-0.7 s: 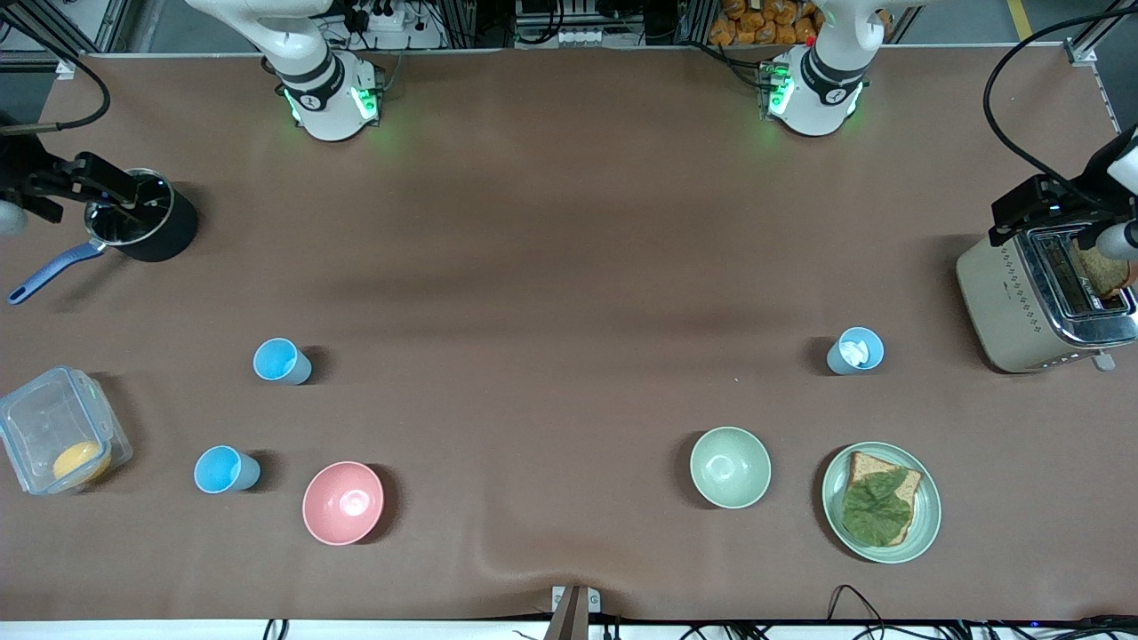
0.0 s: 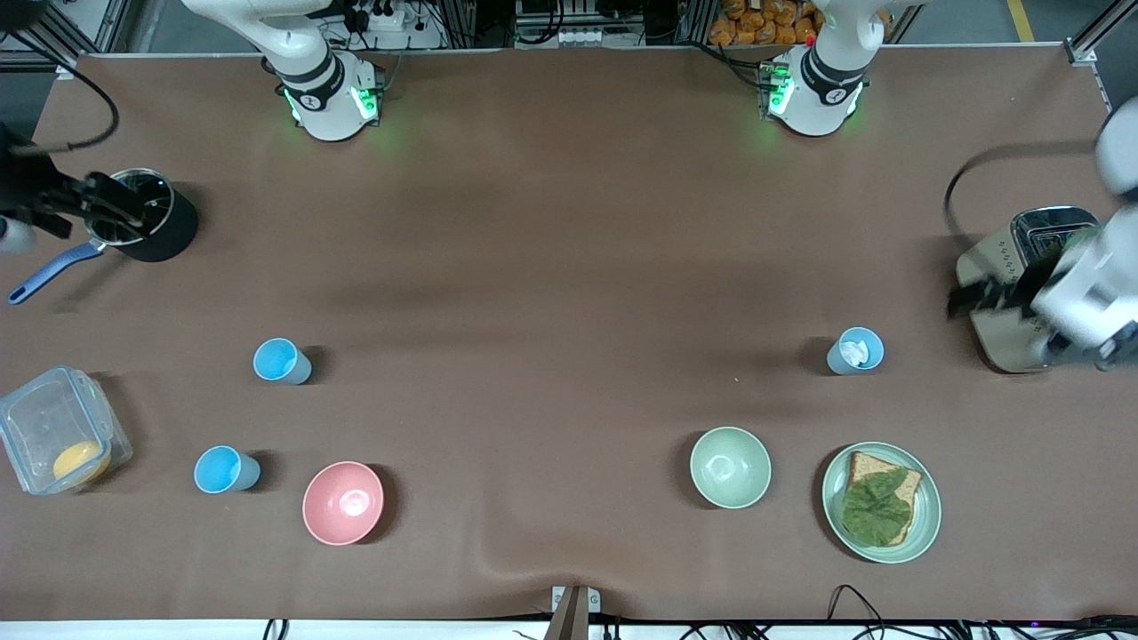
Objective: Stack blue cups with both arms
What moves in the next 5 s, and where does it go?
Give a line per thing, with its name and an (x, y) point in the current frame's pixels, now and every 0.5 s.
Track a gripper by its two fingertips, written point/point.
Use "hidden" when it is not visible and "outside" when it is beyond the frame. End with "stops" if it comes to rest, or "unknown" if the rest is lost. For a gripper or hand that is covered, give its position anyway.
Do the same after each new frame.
blue cup: (281, 361) (281, 361) (281, 361) (283, 362) (290, 359) (290, 358) (282, 349) (280, 330) (368, 305) (465, 271) (530, 256)
pale blue cup with white contents: (855, 352) (855, 352) (855, 352) (850, 357) (769, 349) (624, 304) (566, 277) (560, 274) hidden (560, 274) (560, 274)
robot's left gripper: (954, 310)/(1022, 311) (876, 359)/(927, 359) (856, 361)/(890, 362) (868, 364)/(870, 364) (791, 366)/(793, 366) (616, 302)/(618, 302) (576, 279)/(578, 278) (559, 286)/(583, 280) (626, 315)/(680, 297) (790, 299)/(857, 285) (897, 270)/(970, 264)
robot's right gripper: (73, 231)/(147, 231) (178, 324)/(238, 320) (221, 360)/(272, 341) (233, 370)/(279, 347) (242, 382)/(286, 356) (264, 381)/(277, 371) (265, 366)/(268, 365) (260, 344)/(262, 343) (340, 317)/(343, 317) (456, 268)/(458, 269) (514, 251)/(517, 252)

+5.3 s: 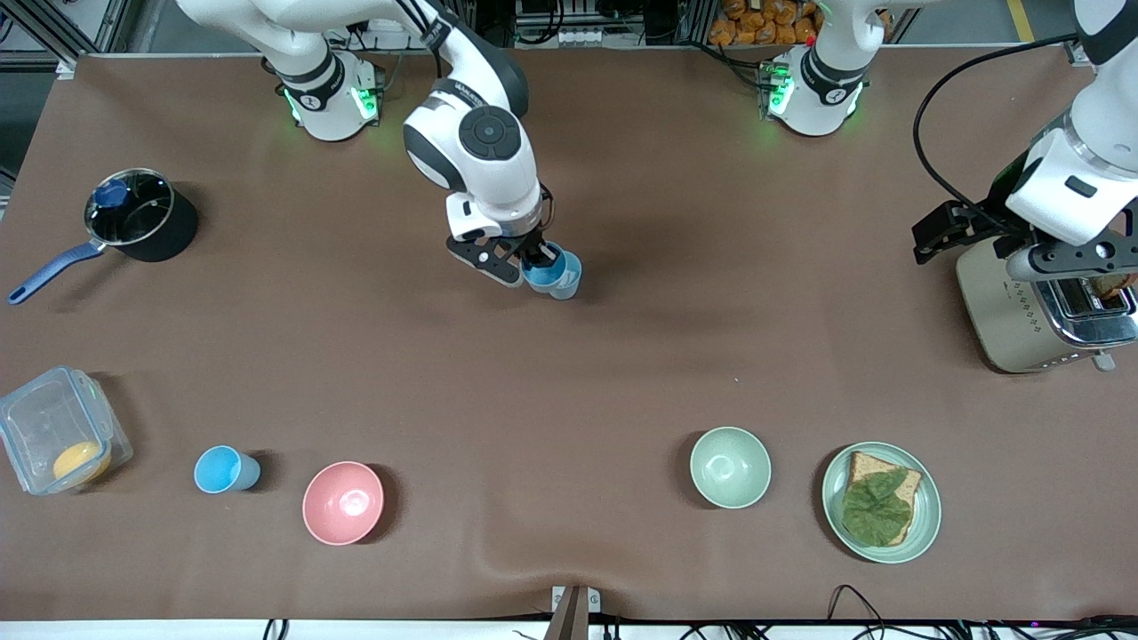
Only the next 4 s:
robot's left gripper: (920, 260)/(993, 254) (919, 253)/(993, 247) (916, 251)/(990, 245) (916, 249)/(989, 244) (914, 249)/(988, 244) (913, 249)/(986, 244) (914, 250)/(988, 244) (912, 249)/(986, 243) (932, 228)/(1010, 225)
robot's right gripper: (526, 263)/(528, 264) (528, 268)/(530, 269) (540, 257)/(542, 258) (543, 253)/(545, 254) (537, 254)/(551, 262) (511, 248)/(553, 274) (433, 304)/(484, 319) (334, 335)/(391, 334) (238, 309)/(301, 309)

